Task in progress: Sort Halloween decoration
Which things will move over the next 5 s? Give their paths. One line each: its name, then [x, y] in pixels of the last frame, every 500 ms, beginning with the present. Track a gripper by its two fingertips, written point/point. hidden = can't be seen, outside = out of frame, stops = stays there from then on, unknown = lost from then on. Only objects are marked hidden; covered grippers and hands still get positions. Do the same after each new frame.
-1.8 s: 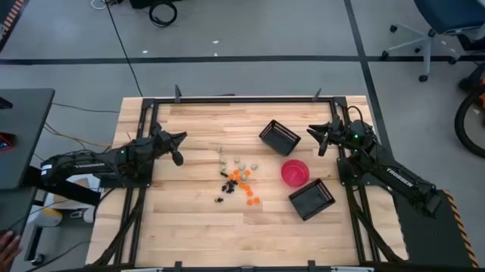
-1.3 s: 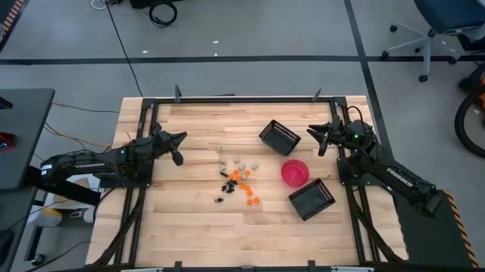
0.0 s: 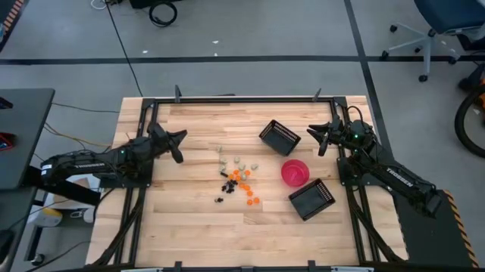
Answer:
robot's left gripper: [187, 132]/[187, 132] [186, 128]/[186, 128] [179, 119]/[179, 119] [174, 111]/[174, 111] [189, 125]/[190, 126] [195, 141]/[198, 146] [196, 145]/[199, 150] stops
robot's right gripper: [307, 129]/[309, 126] [310, 123]/[312, 120] [321, 104]/[322, 103] [316, 99]/[314, 99] [265, 114]/[267, 112] [244, 134]/[246, 131] [244, 151]/[245, 145] [250, 171]/[248, 161] [254, 171]/[252, 163] stops

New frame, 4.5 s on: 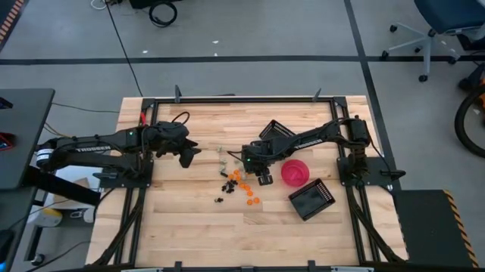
robot's right gripper: [255, 172]/[254, 165] [255, 171]/[254, 166] [254, 170]/[254, 167] [250, 165]/[250, 162] [248, 156]/[248, 153] [251, 141]/[252, 137] [268, 136]/[269, 132] [276, 136]/[278, 133] [278, 140]/[280, 136] [270, 134]/[272, 128] [254, 148]/[257, 141]

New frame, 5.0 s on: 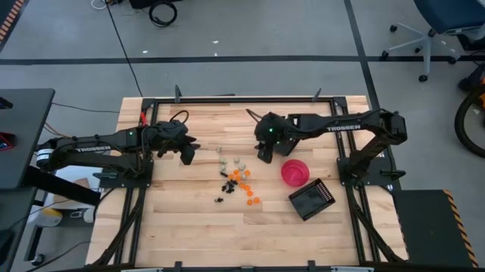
small gray skull: [242, 166] hidden hidden hidden hidden hidden hidden hidden hidden [252, 168] [252, 168]
robot's right gripper: [254, 148]/[257, 141] [242, 164]/[243, 157] [235, 166]/[236, 156] [234, 165]/[235, 155] [238, 166]/[238, 159] [242, 167]/[242, 158] [242, 167]/[243, 161] [244, 165]/[244, 161] [250, 152]/[250, 148] [270, 134]/[272, 130] [272, 140]/[276, 135]

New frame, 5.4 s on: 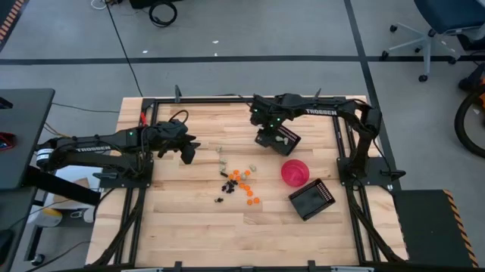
robot's right gripper: [260, 138]/[263, 131] [240, 157]/[241, 147] [249, 171]/[250, 161] [252, 174]/[252, 166] [253, 173]/[253, 168] [252, 169]/[251, 166] [259, 151]/[259, 148] [267, 136]/[268, 133] [269, 137]/[271, 133] [261, 141]/[263, 135] [242, 171]/[240, 162]

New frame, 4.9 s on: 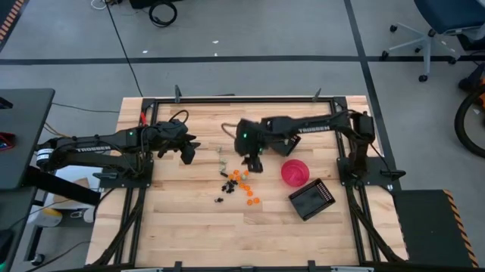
small gray skull: [243, 177] [243, 177] hidden hidden hidden hidden hidden hidden hidden hidden [277, 145]
robot's right gripper: [242, 166]/[241, 158] [243, 179]/[241, 169] [241, 180]/[239, 170] [244, 181]/[242, 172] [244, 178]/[243, 174] [239, 168]/[238, 164] [261, 140]/[262, 137] [271, 132]/[272, 129] [278, 142]/[279, 139] [275, 143]/[277, 140] [273, 143]/[276, 137]

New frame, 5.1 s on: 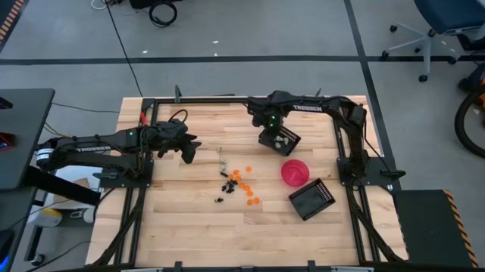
robot's left gripper: [197, 138]/[201, 143] [203, 144]/[206, 149] [204, 144]/[207, 149] [194, 150]/[196, 156] [190, 149]/[192, 155] stops
robot's right gripper: [270, 139]/[273, 133] [235, 143]/[238, 136] [227, 163]/[229, 156] [225, 169]/[227, 162] [240, 175]/[242, 164] [248, 172]/[249, 163] [248, 173]/[249, 164] [248, 169]/[248, 165] [250, 172]/[250, 168] [282, 175]/[283, 170] [298, 177]/[299, 171]

